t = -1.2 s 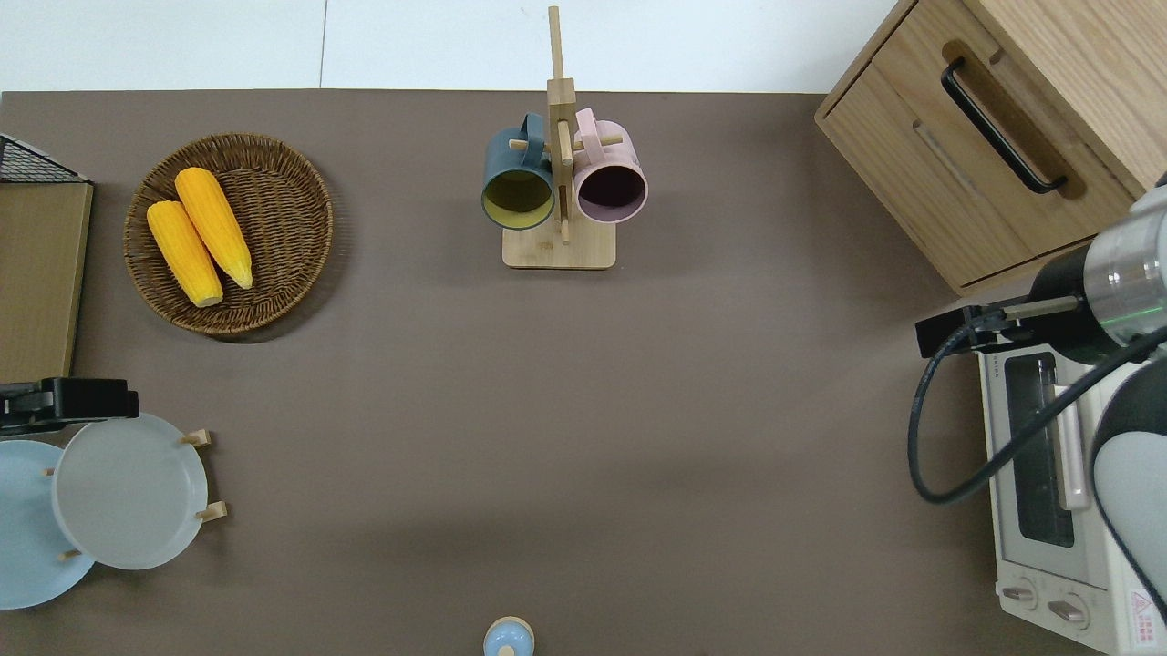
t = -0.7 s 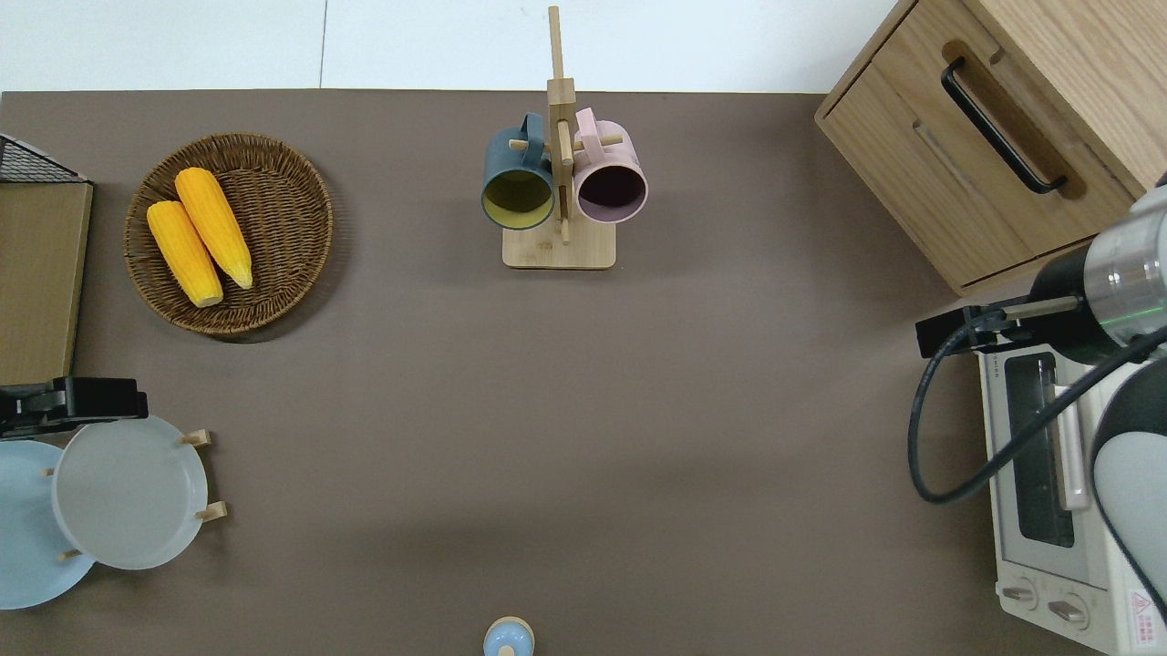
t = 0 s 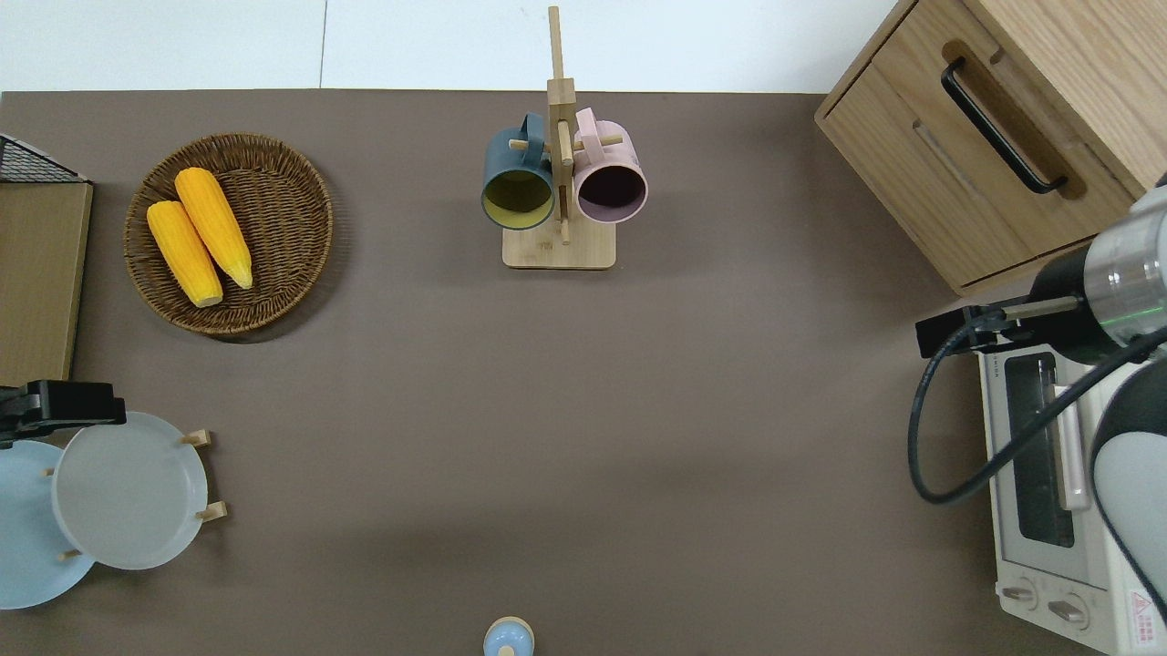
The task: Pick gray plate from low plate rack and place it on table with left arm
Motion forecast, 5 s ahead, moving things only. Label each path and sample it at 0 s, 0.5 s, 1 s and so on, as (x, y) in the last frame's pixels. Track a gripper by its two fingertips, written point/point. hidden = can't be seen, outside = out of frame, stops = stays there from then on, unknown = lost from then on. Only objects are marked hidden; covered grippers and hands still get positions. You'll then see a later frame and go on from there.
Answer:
gray plate: (131, 492) (131, 492) (131, 492) (131, 492) (131, 492) (132, 492) (131, 488) (117, 474) (147, 470) (177, 467) (261, 460)
robot's left gripper: (118, 415)/(13, 439) (121, 415)/(16, 439) (145, 419)/(44, 439) (100, 448)/outside (101, 483)/outside (111, 497)/(20, 516) (83, 505)/(70, 508) (57, 490)/(46, 493) (18, 490)/(5, 493) (112, 487)/(101, 490) (228, 475)/(219, 478)

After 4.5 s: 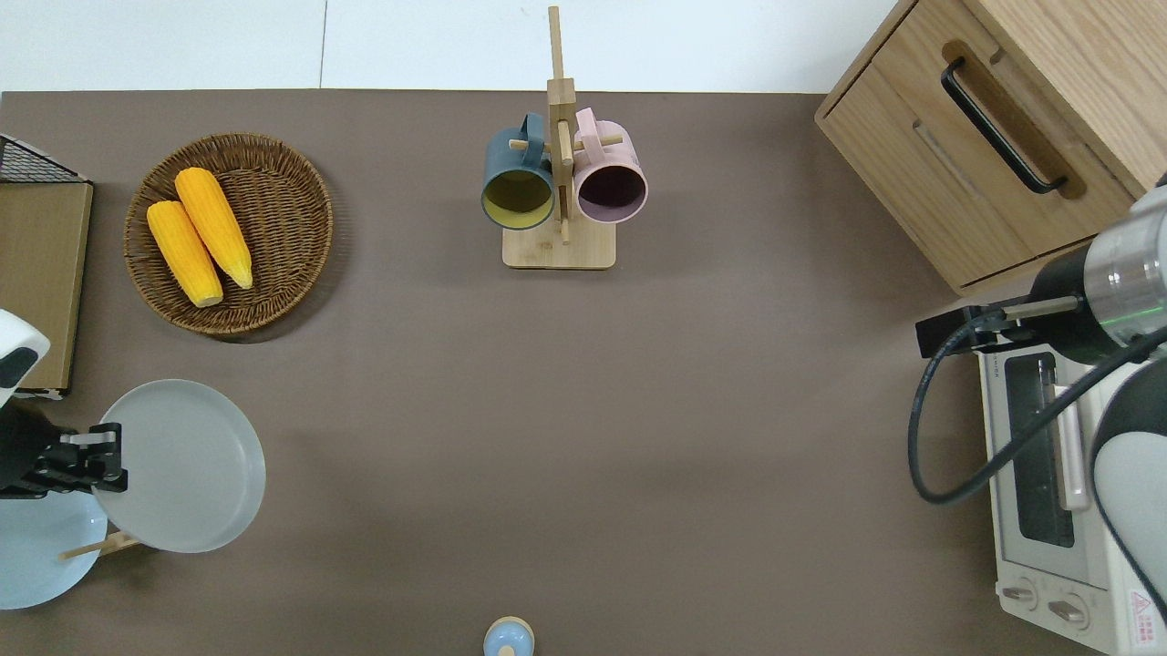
gray plate: (179, 466) (267, 459) (328, 457) (358, 461) (365, 467) (357, 469) stops
robot's left gripper: (119, 486)/(108, 489) (234, 474)/(225, 476) (288, 468)/(279, 470) (324, 475)/(316, 477) (345, 480)/(308, 489) (349, 463)/(274, 482) (339, 448)/(264, 468) (291, 402)/(211, 426) (238, 373)/(152, 402) (194, 355)/(97, 385) (170, 363)/(62, 382)

